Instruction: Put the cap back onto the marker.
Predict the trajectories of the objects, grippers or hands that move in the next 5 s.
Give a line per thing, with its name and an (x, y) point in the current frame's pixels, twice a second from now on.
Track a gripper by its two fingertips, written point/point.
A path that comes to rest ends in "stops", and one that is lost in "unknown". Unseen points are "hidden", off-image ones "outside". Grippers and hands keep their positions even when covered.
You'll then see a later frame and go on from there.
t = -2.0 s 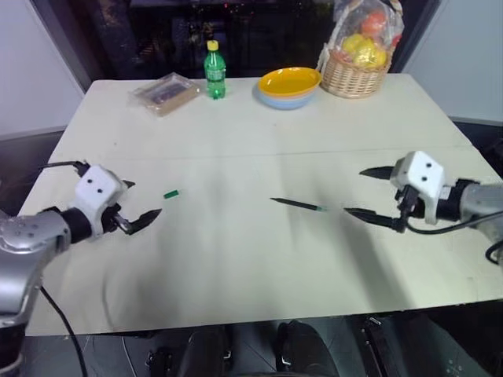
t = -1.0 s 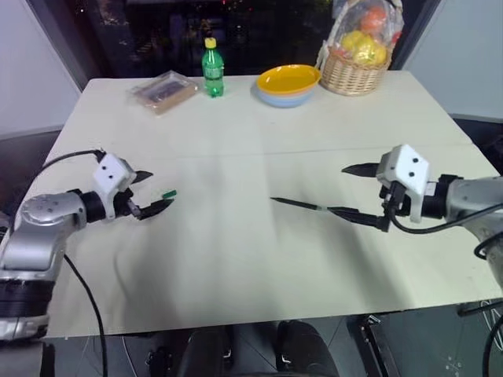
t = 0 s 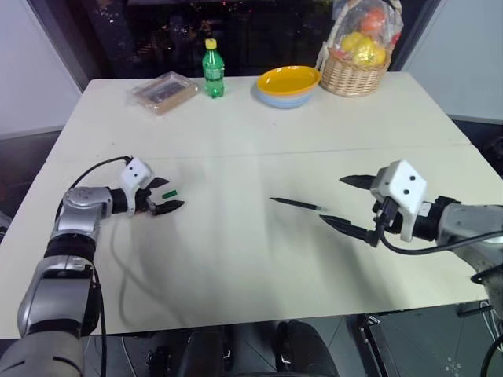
green marker cap: (171, 194) (171, 194) (171, 194) (189, 181) (192, 183) (191, 184) (192, 185) (193, 189) (204, 183) (208, 185) (212, 181)
black marker: (299, 204) (299, 204) (299, 204) (299, 204) (299, 204) (299, 204) (298, 203) (298, 199) (294, 182) (288, 180) (289, 178)
left gripper: (169, 181)/(185, 203) (178, 193)/(178, 196) (178, 193)/(179, 196) (195, 178)/(196, 181) (198, 181)/(200, 185) (198, 182)/(200, 185) (199, 183)/(200, 186) (199, 187)/(200, 191) (211, 181)/(212, 186) (215, 182)/(216, 188) (219, 179)/(220, 185)
right gripper: (339, 180)/(319, 215) (340, 177)/(319, 214) (340, 177)/(320, 214) (322, 177)/(307, 208) (307, 185)/(296, 211) (302, 191)/(295, 210) (300, 196)/(296, 207) (301, 197)/(299, 203) (298, 180)/(297, 186) (291, 177)/(291, 183) (293, 175)/(293, 181)

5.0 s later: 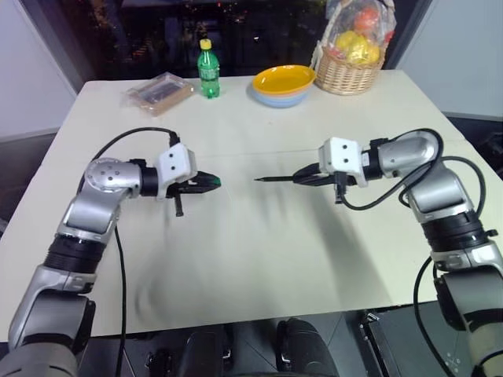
green marker cap: (212, 181) (223, 178) (226, 179) (229, 181) (229, 180) (229, 180) (230, 180) (231, 180) stops
black marker: (289, 178) (284, 176) (278, 175) (273, 177) (273, 177) (273, 177) (275, 177) (275, 177) (275, 178) stops
left gripper: (219, 179)/(220, 185) (230, 176)/(231, 182) (233, 176)/(234, 183) (237, 178)/(237, 185) (237, 177)/(237, 184) (237, 177)/(237, 184) (237, 177)/(238, 184) stops
right gripper: (293, 175)/(293, 181) (288, 173)/(288, 179) (281, 172)/(281, 178) (277, 173)/(277, 180) (277, 174)/(277, 181) (277, 174)/(277, 181) (279, 174)/(279, 181) (279, 174)/(279, 181) (279, 174)/(279, 181) stops

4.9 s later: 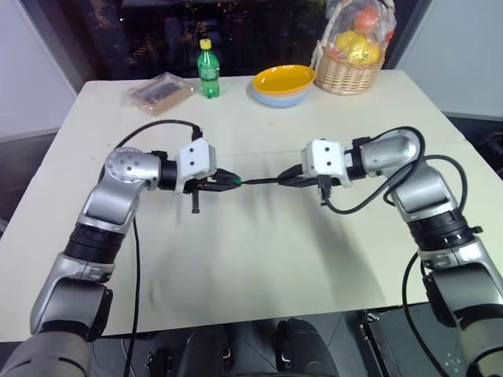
green marker cap: (233, 181) (236, 185) (236, 186) (231, 186) (228, 185) (229, 184) (232, 185) (238, 186) (271, 186) (317, 187) (364, 188)
black marker: (273, 181) (269, 183) (268, 184) (262, 183) (260, 183) (260, 182) (262, 183) (268, 184) (298, 189) (339, 199) (380, 208)
left gripper: (240, 178)/(240, 185) (243, 182)/(243, 189) (243, 183)/(243, 190) (237, 182)/(238, 189) (235, 182)/(236, 189) (236, 181)/(237, 188) (229, 176)/(233, 192) (218, 167)/(228, 198) (210, 167)/(223, 202) (217, 169)/(231, 204) (225, 171)/(239, 205)
right gripper: (277, 177)/(277, 184) (275, 180)/(275, 186) (273, 181)/(273, 187) (268, 180)/(268, 186) (265, 180)/(265, 186) (264, 179)/(264, 186) (267, 180)/(267, 186) (272, 181)/(272, 187) (302, 185)/(301, 191) (340, 194)/(338, 198) (379, 202)/(375, 205)

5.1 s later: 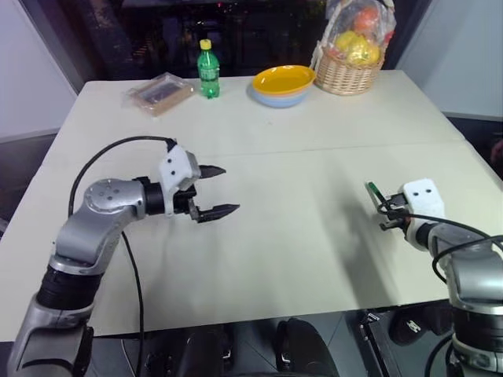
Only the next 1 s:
green marker cap: (373, 188) (381, 189) (386, 188)
black marker: (388, 210) (396, 212) (401, 214)
left gripper: (226, 171)/(240, 206) (230, 163)/(244, 200) (233, 155)/(247, 195)
right gripper: (387, 204)/(383, 207) (403, 200)/(389, 208) (420, 193)/(392, 208)

